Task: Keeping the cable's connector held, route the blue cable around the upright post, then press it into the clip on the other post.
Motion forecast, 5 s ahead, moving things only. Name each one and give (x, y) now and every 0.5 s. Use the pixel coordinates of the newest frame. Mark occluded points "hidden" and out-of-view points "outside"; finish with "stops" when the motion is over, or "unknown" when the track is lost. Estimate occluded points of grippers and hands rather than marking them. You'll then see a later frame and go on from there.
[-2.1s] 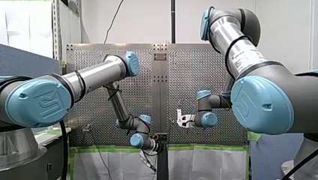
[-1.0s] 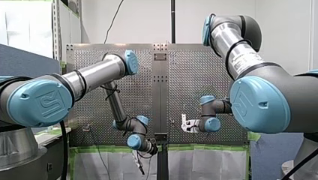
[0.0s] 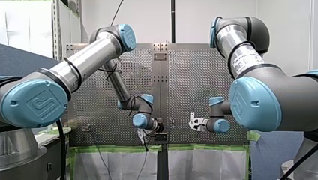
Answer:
robot's left gripper: (163, 128) (166, 126) (168, 128) (169, 125) (170, 123) (168, 127) (169, 125) (168, 130) (168, 130) (169, 127) (169, 124)

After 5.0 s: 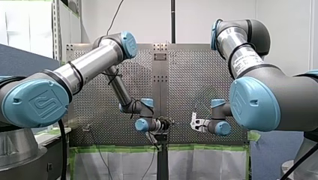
robot's left gripper: (169, 124) (169, 127) (168, 125) (164, 125) (160, 129) (171, 128) (169, 128) (166, 125) (170, 124) stops

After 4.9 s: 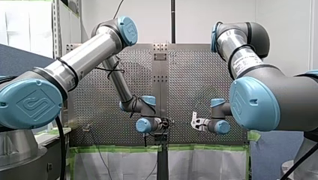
robot's left gripper: (169, 123) (167, 127) (165, 134) (168, 119) (167, 122) (167, 125) (167, 125) (165, 128) (158, 120) (150, 112) (147, 108)

